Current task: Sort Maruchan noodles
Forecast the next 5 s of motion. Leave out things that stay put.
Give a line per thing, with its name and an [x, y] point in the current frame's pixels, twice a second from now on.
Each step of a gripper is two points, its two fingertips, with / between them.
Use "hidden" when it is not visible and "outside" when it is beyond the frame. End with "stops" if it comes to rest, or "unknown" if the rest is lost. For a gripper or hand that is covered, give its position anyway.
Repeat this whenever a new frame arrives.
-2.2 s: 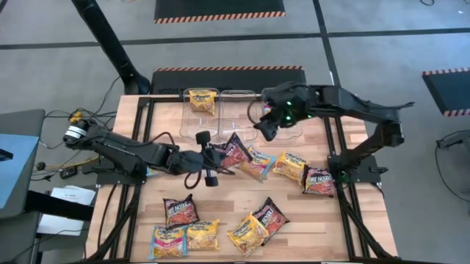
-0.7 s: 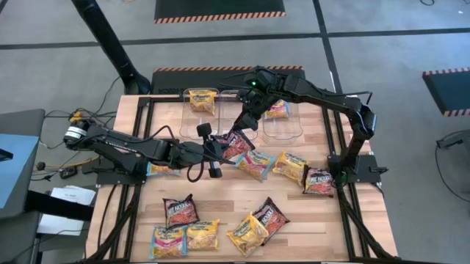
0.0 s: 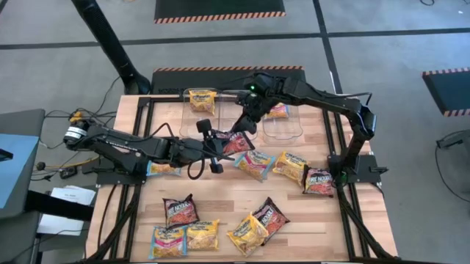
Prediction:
black and red Fire Noodle packet: [234, 143] [234, 138] [235, 141] [235, 144] [236, 144] [237, 129] [238, 113] [238, 96] [237, 90] [235, 94] [231, 104]
robot's left gripper: [231, 139]/[231, 139] [230, 138]/[230, 138] [231, 136]/[231, 136] [231, 136]/[231, 136] [232, 136]/[232, 136] [233, 133]/[235, 139] [220, 116]/[224, 123] [211, 106]/[216, 112] [208, 101]/[213, 107] [205, 93]/[210, 99] [205, 94]/[210, 99]
robot's right gripper: [233, 132]/[235, 126] [235, 126]/[237, 121] [233, 135]/[235, 130] [233, 138]/[233, 138] [232, 136]/[233, 136] [233, 133]/[233, 133] [236, 113]/[236, 113] [240, 83]/[240, 83] [238, 84]/[239, 84] [237, 89]/[237, 89] [234, 97]/[234, 97]

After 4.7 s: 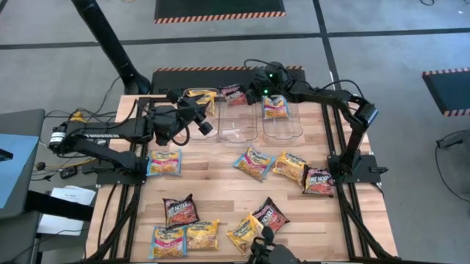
black and red Fire Noodle packet: [235, 95] [232, 103] [233, 102] [234, 102] [235, 104] stops
robot's left gripper: [205, 93]/[210, 99] [205, 94]/[210, 99] [205, 95]/[210, 101] [205, 96]/[210, 101] [204, 96]/[209, 102] [205, 97]/[209, 102] [204, 100]/[209, 106] [199, 105]/[203, 111] [197, 123]/[200, 129] [195, 135]/[197, 141] [192, 141]/[194, 147]
robot's right gripper: [237, 91]/[237, 91] [234, 96]/[234, 96] [237, 96]/[238, 96] [238, 99]/[241, 96] [238, 99]/[244, 95] [241, 93]/[247, 89] [245, 89]/[249, 84] [253, 103]/[255, 96] [251, 135]/[251, 126] [247, 153]/[248, 145] [251, 171]/[254, 163]

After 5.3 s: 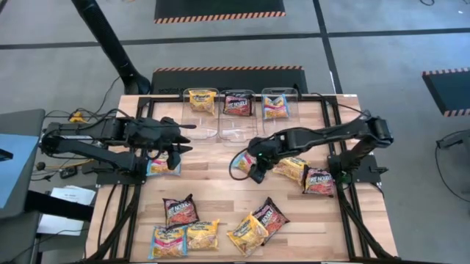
blue and yellow noodle packet: [255, 164] [254, 164] [253, 164] [253, 164] [253, 165] [254, 169] [255, 155] [268, 122] [273, 114] [277, 113] [278, 114]
robot's left gripper: [191, 142]/[192, 148] [189, 143]/[191, 148] [188, 143]/[190, 149] [188, 143]/[190, 149] [188, 143]/[190, 149] [187, 143]/[189, 149] [187, 143]/[189, 149] [187, 139]/[189, 145] [186, 136]/[189, 142] [185, 132]/[188, 137] [185, 131]/[188, 136]
robot's right gripper: [251, 174]/[256, 167] [255, 175]/[260, 167] [253, 168]/[259, 161] [254, 170]/[259, 163] [257, 170]/[258, 169] [258, 173]/[258, 173] [259, 162]/[259, 162] [275, 127]/[275, 127] [284, 109]/[284, 109] [284, 109]/[284, 109] [282, 113]/[282, 112]

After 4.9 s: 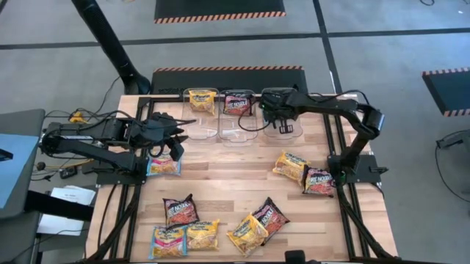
robot's right gripper: [282, 113]/[282, 112] [281, 113]/[281, 110] [282, 115]/[283, 107] [282, 112]/[284, 104] [276, 128]/[279, 122] [277, 132]/[280, 127] [276, 128]/[279, 123] [275, 123]/[278, 119] [277, 123]/[279, 118] [271, 115]/[274, 111] [270, 101]/[272, 96]

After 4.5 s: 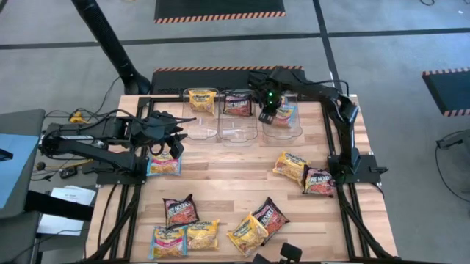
robot's left gripper: [184, 129]/[187, 134] [185, 134]/[188, 139] [181, 140]/[183, 145] [181, 148]/[183, 153] [183, 149]/[185, 157] [190, 166]/[189, 174] [196, 194]/[195, 203] [205, 211]/[204, 220] [203, 219]/[203, 227] [204, 220]/[204, 228] [207, 225]/[207, 233]
robot's right gripper: [271, 115]/[274, 111] [270, 101]/[272, 96] [264, 99]/[267, 94] [258, 117]/[261, 112] [255, 138]/[258, 132] [254, 141]/[258, 135] [255, 137]/[258, 131] stops

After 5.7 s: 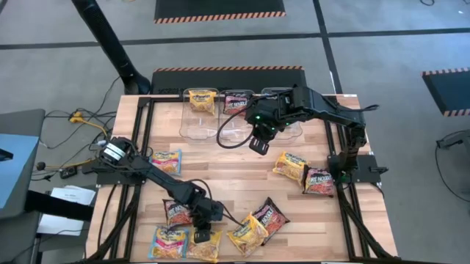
yellow noodle packet: [205, 245] [206, 232] [206, 209] [208, 193] [204, 163] [203, 135] [203, 110] [203, 108] [204, 111] stops
robot's left gripper: [206, 231]/[206, 231] [210, 223]/[210, 223] [208, 202]/[208, 202] [211, 187]/[211, 187] [206, 160]/[206, 160] [202, 123]/[202, 123] [199, 97]/[199, 97] [201, 97]/[201, 97] stops
robot's right gripper: [254, 136]/[257, 130] [254, 136]/[257, 130] [252, 132]/[255, 127] [252, 132]/[255, 126] [252, 130]/[256, 125] [255, 119]/[259, 114] [260, 103]/[265, 98] [266, 92]/[270, 87] [268, 90]/[271, 85] [268, 92]/[272, 87] [261, 113]/[264, 108]

